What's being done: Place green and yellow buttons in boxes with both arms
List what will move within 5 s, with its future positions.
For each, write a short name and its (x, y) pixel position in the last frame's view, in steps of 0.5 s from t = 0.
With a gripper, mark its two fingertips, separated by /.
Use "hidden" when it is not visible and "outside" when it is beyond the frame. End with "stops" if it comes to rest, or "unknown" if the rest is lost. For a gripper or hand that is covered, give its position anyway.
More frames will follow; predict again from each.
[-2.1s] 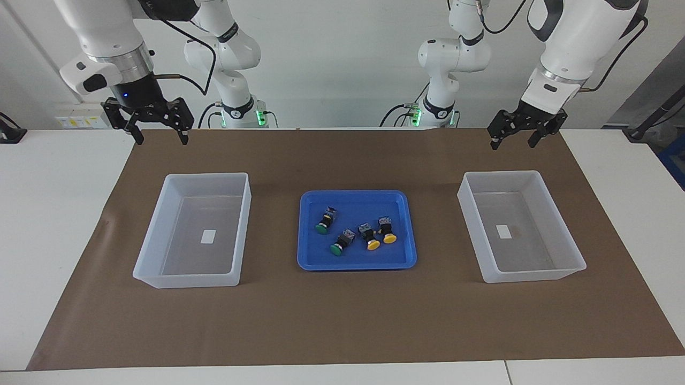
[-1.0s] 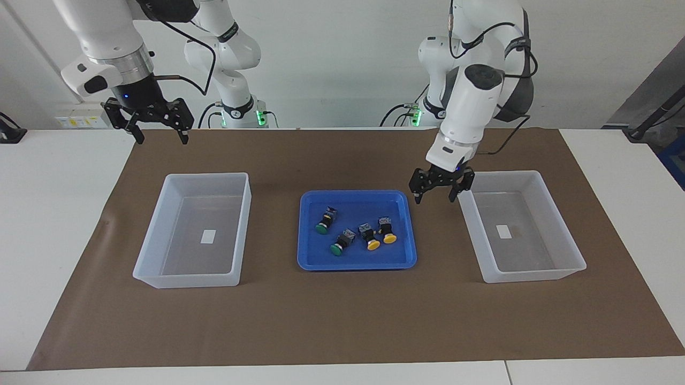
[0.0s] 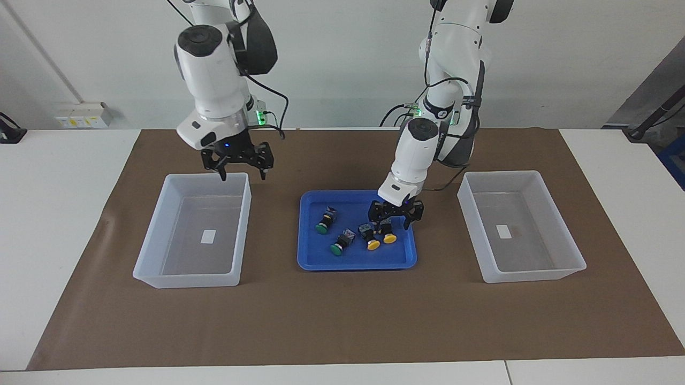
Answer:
green button: (325, 220) (325, 220) (325, 220) (325, 220) (324, 220) (283, 219) (220, 223) (194, 231) (195, 236) (192, 240) (189, 243)
yellow button: (387, 230) (389, 230) (417, 232) (480, 232) (505, 232) (499, 234) stops
robot's left gripper: (376, 229)/(403, 228) (383, 233)/(394, 232) (403, 235)/(414, 234) (489, 233)/(501, 231) (493, 234)/(508, 233) (495, 226)/(526, 225) (442, 235)/(470, 231) (377, 235)/(398, 233) (366, 241)/(384, 239) (362, 241)/(379, 238) (362, 240)/(374, 238)
robot's right gripper: (226, 178)/(262, 178) (296, 206)/(327, 209) (311, 213)/(338, 218) (313, 212)/(339, 216) (320, 217)/(330, 219) (296, 210)/(307, 212) (202, 219)/(214, 218) (192, 227)/(203, 226) (192, 234)/(203, 233) (184, 239)/(204, 238) (179, 223)/(213, 223)

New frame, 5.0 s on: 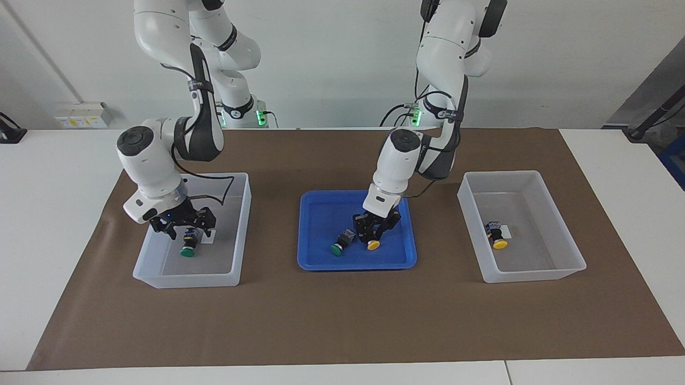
green button: (342, 243) (342, 243) (342, 243) (342, 243) (342, 243) (342, 243) (340, 243) (328, 239) (274, 227) (207, 220) (206, 221)
yellow button: (369, 236) (370, 237) (413, 242) (470, 235) (519, 229) stops
robot's left gripper: (362, 240)/(374, 238) (379, 246)/(391, 243) (466, 235)/(479, 231) (516, 230)/(530, 230) (512, 231)/(529, 230) (521, 217)/(551, 217) (522, 184)/(555, 185) (508, 139)/(544, 140) (507, 131)/(543, 132) (513, 135)/(549, 136) (513, 136)/(549, 136)
robot's right gripper: (177, 226)/(211, 225) (225, 211)/(257, 216) (274, 217)/(302, 226) (322, 219)/(348, 229) (328, 230)/(355, 239) (331, 235)/(358, 243) (335, 237)/(348, 241) (292, 224)/(306, 227) (220, 213)/(235, 214) (199, 215)/(213, 214) (204, 219)/(220, 219)

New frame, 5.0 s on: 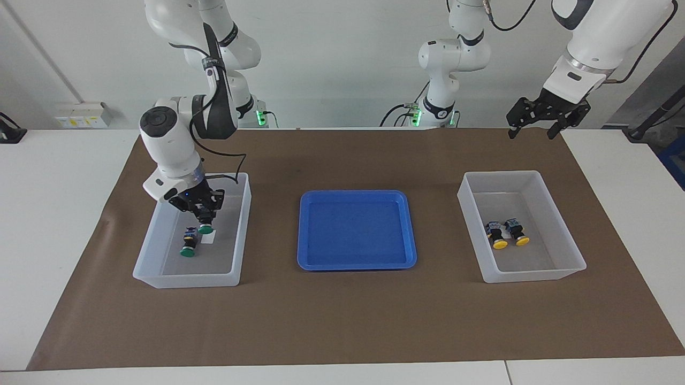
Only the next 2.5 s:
robot's right gripper: (204, 219)/(219, 218) (190, 218)/(223, 216) (171, 187)/(208, 186) (141, 145)/(181, 147) (138, 144)/(178, 146) (134, 143)/(174, 146)

